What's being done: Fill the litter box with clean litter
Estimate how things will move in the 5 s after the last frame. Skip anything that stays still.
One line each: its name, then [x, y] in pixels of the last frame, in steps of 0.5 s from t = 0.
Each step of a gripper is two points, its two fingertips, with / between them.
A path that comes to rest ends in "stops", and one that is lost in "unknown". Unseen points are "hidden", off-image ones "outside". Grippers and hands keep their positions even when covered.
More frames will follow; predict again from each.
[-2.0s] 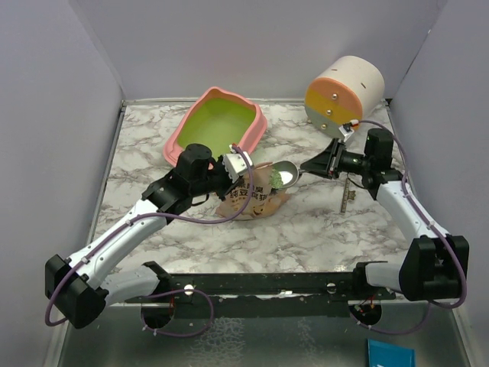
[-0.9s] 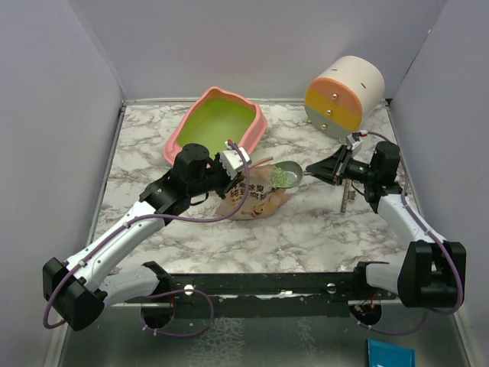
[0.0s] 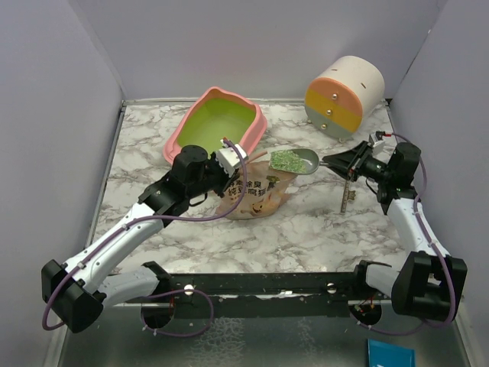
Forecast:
grey metal scoop: [298, 161] [300, 154] [301, 135] [287, 125] [255, 101] [230, 85] [235, 83] [228, 79] [232, 74] [266, 75] [314, 108]
robot's left gripper: [238, 173]/[239, 174] [236, 175]/[237, 176] [232, 168]/[238, 174] [221, 156]/[231, 165] [203, 150]/[215, 158] [194, 153]/[207, 161] [195, 154]/[207, 162] [195, 156]/[207, 163] [194, 160]/[206, 167] [206, 160]/[221, 172] [227, 154]/[241, 173]
robot's right gripper: [324, 158]/[324, 161] [326, 151]/[326, 155] [328, 133]/[328, 136] [311, 122]/[311, 125] [275, 94]/[276, 97] [250, 77]/[252, 79] [251, 76]/[255, 75] [235, 69]/[240, 65] [238, 74]/[243, 70] [271, 72]/[278, 69] [333, 101]/[341, 100]

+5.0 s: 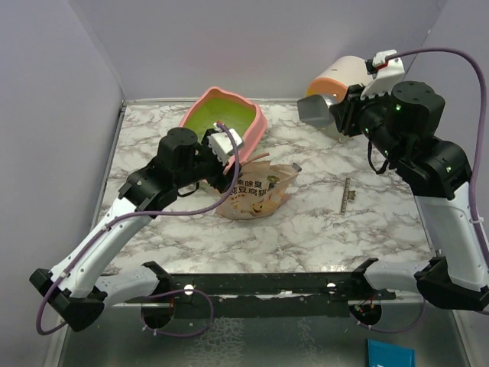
grey metal scoop: [317, 110] [297, 153] [288, 166] [285, 173] [282, 179] [279, 182] [273, 185] [272, 186] [268, 188] [267, 189] [265, 190]
robot's left gripper: [229, 154]/[243, 174] [235, 164]/[245, 180] [238, 177]/[240, 180] [243, 180]/[243, 180] [246, 184]/[246, 185] stops
robot's right gripper: [332, 106]/[340, 104] [310, 144]/[317, 142] [299, 156]/[305, 153] [289, 160]/[295, 157] [285, 169]/[290, 166] [281, 171]/[286, 169] [271, 180]/[276, 177] [262, 181]/[266, 179] [263, 181]/[266, 180] [264, 185]/[266, 184] [266, 183]/[269, 184]

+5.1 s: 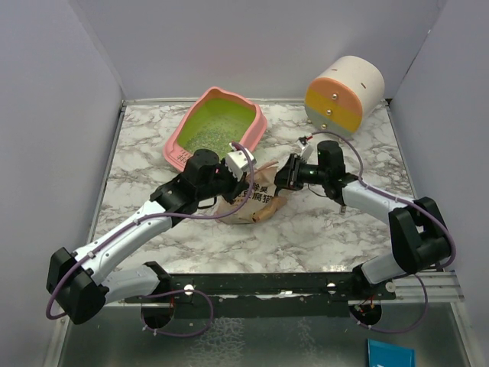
grey metal scoop: [264, 190] [267, 187] [280, 183] [287, 180] [289, 177] [291, 179] [293, 173] [297, 172] [301, 170] [303, 165] [304, 156]
robot's left gripper: [249, 183]/[249, 183] [243, 181]/[243, 182] [246, 180]/[247, 181] [247, 170]/[250, 174] [244, 166]/[248, 172] [241, 165]/[246, 170] [241, 166]/[245, 171] [240, 166]/[244, 171] stops
robot's right gripper: [267, 182]/[270, 183] [279, 175]/[281, 177] [297, 172]/[298, 174] [302, 167]/[303, 169] [304, 163]/[305, 166] [306, 170]/[306, 173] [312, 165]/[312, 168] [317, 166]/[318, 169] [323, 166]/[323, 169] [325, 162]/[325, 166] [327, 152]/[327, 155]

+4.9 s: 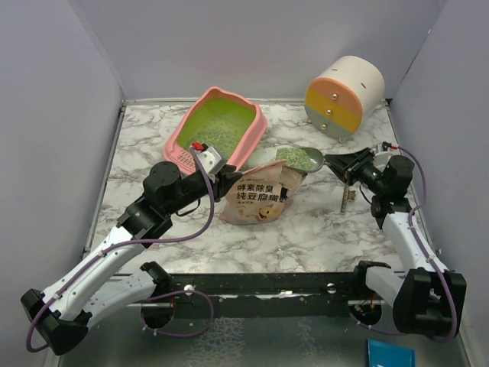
grey metal scoop: [303, 160] [304, 139] [280, 119] [242, 98] [226, 86] [232, 83] [239, 79] [243, 80] [252, 83] [271, 111] [291, 144]
robot's left gripper: [238, 168]/[242, 173] [236, 168]/[240, 173] [232, 168]/[237, 174] [229, 168]/[233, 174] [224, 169]/[229, 174] [222, 173]/[227, 178] [222, 174]/[226, 179] [219, 175]/[224, 180] [218, 175]/[226, 183] [234, 159]/[247, 177] [246, 172]/[253, 189]
robot's right gripper: [326, 156]/[326, 160] [328, 137]/[328, 140] [314, 115]/[314, 118] [268, 91]/[269, 94] [238, 80]/[240, 81] [246, 74]/[249, 75] [249, 71]/[253, 70] [237, 77]/[241, 74] [251, 78]/[256, 76] [303, 90]/[309, 88] [310, 130]/[316, 129]

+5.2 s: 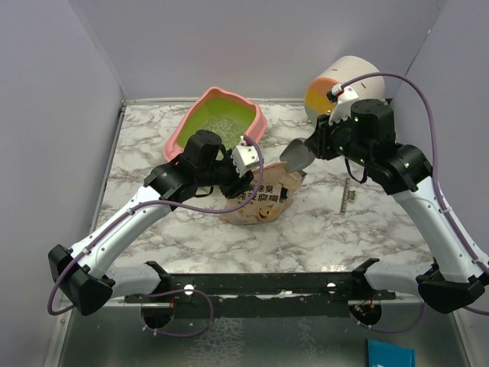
grey metal scoop: [298, 154] [293, 167] [289, 179] [282, 186] [277, 189] [273, 190] [274, 188] [280, 181] [286, 178] [289, 182] [289, 183]
robot's left gripper: [248, 176]/[253, 187] [251, 182]/[252, 183] [247, 183]/[247, 184] [250, 183]/[250, 183] [251, 183]/[251, 184] [251, 184]/[251, 185] [249, 183]/[249, 184] [247, 183]/[247, 184] stops
robot's right gripper: [306, 141]/[312, 139] [295, 161]/[300, 159] [288, 168]/[293, 166] [281, 179]/[285, 177] [269, 186]/[273, 185] [265, 189]/[269, 188] [280, 173]/[282, 174] [293, 169]/[294, 171] [306, 163]/[306, 166] [307, 173]/[307, 176] [305, 178]/[304, 181]

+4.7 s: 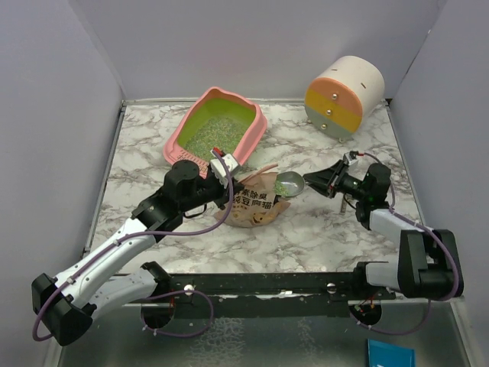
grey metal scoop: [288, 184] [290, 183] [292, 161] [292, 126] [276, 95] [234, 95] [231, 95] [257, 84] [310, 110] [351, 141] [324, 170]
robot's left gripper: [243, 184]/[244, 185] [243, 185]/[243, 185] [238, 181]/[239, 181] [235, 181]/[235, 181] [235, 181]/[235, 181] [234, 181]/[235, 181] [234, 181]/[234, 182] [234, 182]/[234, 182] [218, 169]/[236, 184] [204, 174]/[227, 189] [198, 179]/[222, 192]
robot's right gripper: [305, 176]/[304, 179] [307, 175]/[306, 178] [314, 153]/[314, 156] [318, 123]/[318, 126] [295, 82]/[296, 84] [240, 77]/[242, 78] [238, 87]/[242, 86] [254, 67]/[259, 65] [259, 85]/[264, 83] [370, 135]/[373, 138] [343, 163]/[345, 167]

